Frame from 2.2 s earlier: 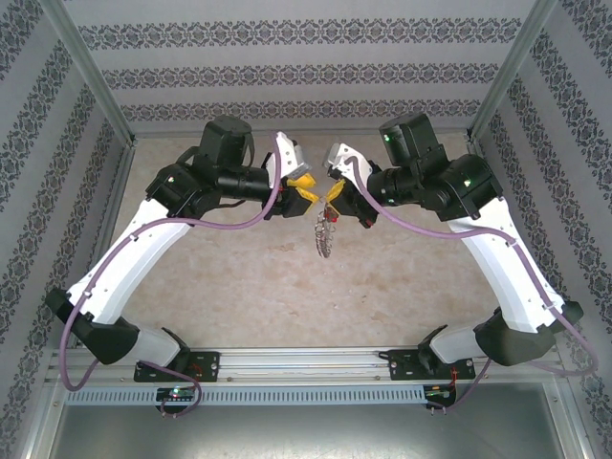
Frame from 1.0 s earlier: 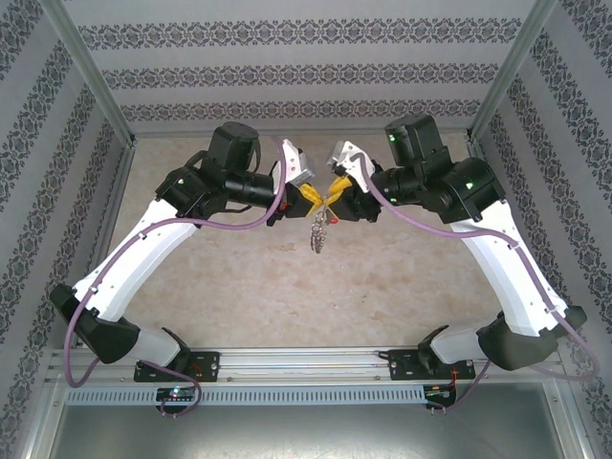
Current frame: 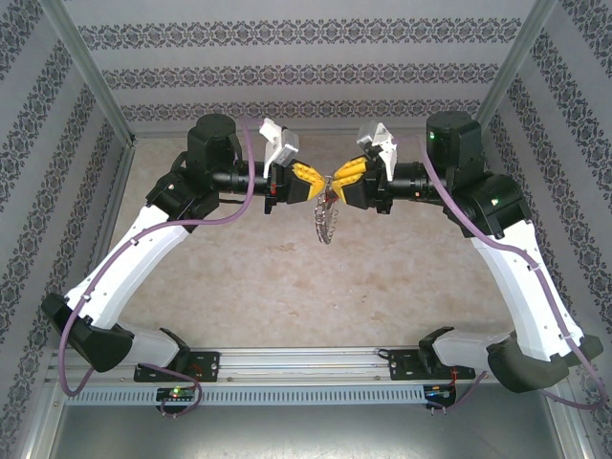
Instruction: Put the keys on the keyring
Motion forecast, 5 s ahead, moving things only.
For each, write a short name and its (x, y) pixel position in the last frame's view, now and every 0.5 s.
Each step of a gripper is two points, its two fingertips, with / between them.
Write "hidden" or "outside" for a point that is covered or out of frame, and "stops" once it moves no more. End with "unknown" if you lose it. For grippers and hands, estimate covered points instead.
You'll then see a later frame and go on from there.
metal keyring plate with small rings: (326, 213) (321, 212) (321, 212) (319, 211) (321, 212) (319, 218) (317, 224) (315, 223) (317, 224) stops
key with red tag: (332, 197) (333, 198) (333, 198) (333, 197) (333, 197) (332, 202) (330, 208) (327, 211) (328, 210) (331, 208) (331, 204)
robot's left gripper: (323, 184)/(323, 184) (323, 184)/(323, 184) (323, 183)/(323, 183) (324, 182)/(324, 183) (323, 179)/(323, 185) (314, 180)/(316, 188) (315, 184)/(317, 193) (316, 187)/(318, 198) (323, 195)/(323, 199) stops
robot's right gripper: (333, 186)/(336, 178) (333, 182)/(333, 182) (332, 185)/(334, 180) (333, 182)/(333, 182) (334, 181)/(334, 181) (329, 193)/(329, 193) (328, 197)/(328, 197) (327, 198)/(327, 198) (327, 199)/(327, 199) (326, 200)/(328, 194) (334, 193)/(336, 187)

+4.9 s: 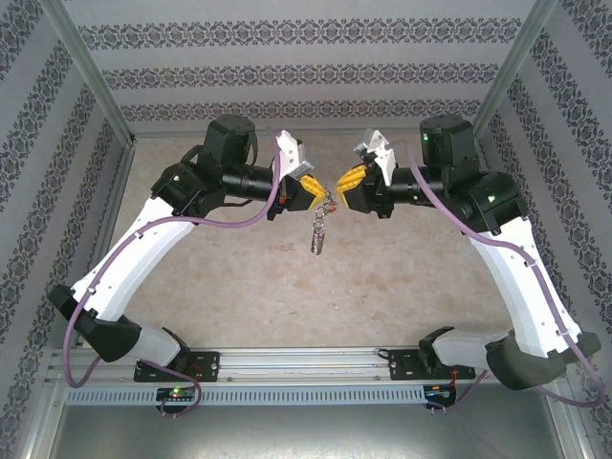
metal keyring plate with small rings: (319, 225) (323, 222) (320, 218) (317, 213) (318, 211) (320, 209) (321, 208) (323, 208) (324, 208) (317, 202) (325, 210)
key with red tag: (331, 205) (331, 204) (330, 200) (330, 196) (331, 194) (331, 192) (332, 189) (331, 185) (330, 181) stops
key with green tag: (326, 204) hidden hidden hidden hidden hidden hidden hidden hidden (328, 188) (324, 192)
robot's left gripper: (324, 196)/(324, 196) (326, 190)/(326, 190) (326, 184)/(326, 184) (325, 181)/(325, 181) (324, 180)/(324, 181) stops
robot's right gripper: (336, 193)/(338, 186) (330, 201)/(331, 197) (330, 200)/(331, 197) (328, 199)/(330, 194) (327, 195)/(327, 195) (329, 199)/(331, 193) (326, 198)/(329, 189) (327, 190)/(327, 189) (332, 186)/(332, 186) (340, 177)/(340, 177) (336, 171)/(336, 171)

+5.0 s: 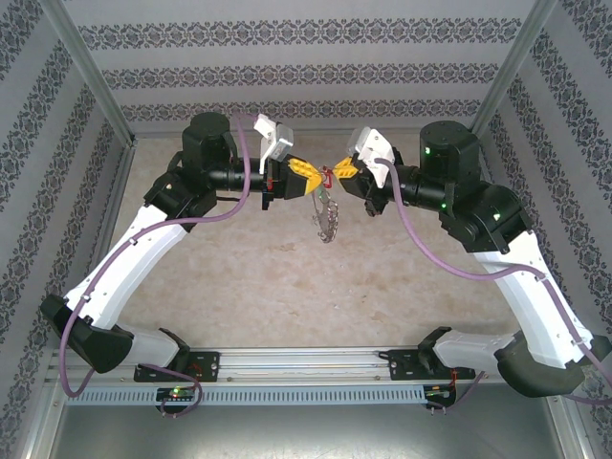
metal keyring plate with small rings: (325, 210) (319, 207) (327, 202) (321, 205) (306, 205) (303, 209) (312, 214) (317, 216) stops
key with red tag: (328, 177) (331, 178) (332, 180) (326, 190) (308, 185) (315, 201) (339, 221) (349, 226) stops
key with green tag: (324, 192) (327, 191) (338, 195) (335, 204) hidden (322, 220) (335, 227) (347, 233) stops
robot's left gripper: (320, 178)/(320, 179) (317, 175)/(319, 186) (304, 173)/(308, 187) (297, 178)/(304, 190) (286, 182)/(295, 192) (280, 180)/(289, 189) (282, 180)/(291, 188) (280, 192)/(288, 200) (255, 189)/(278, 202) (179, 215)/(215, 216) (170, 226)/(204, 224)
robot's right gripper: (336, 171)/(336, 171) (337, 168)/(338, 168) (340, 171)/(340, 171) (328, 184)/(328, 184) (313, 175)/(313, 175) (309, 189)/(309, 189) (330, 211)/(330, 211) (347, 217)/(349, 218) (360, 200)/(392, 197) (415, 203)/(450, 211) (412, 209)/(444, 216)

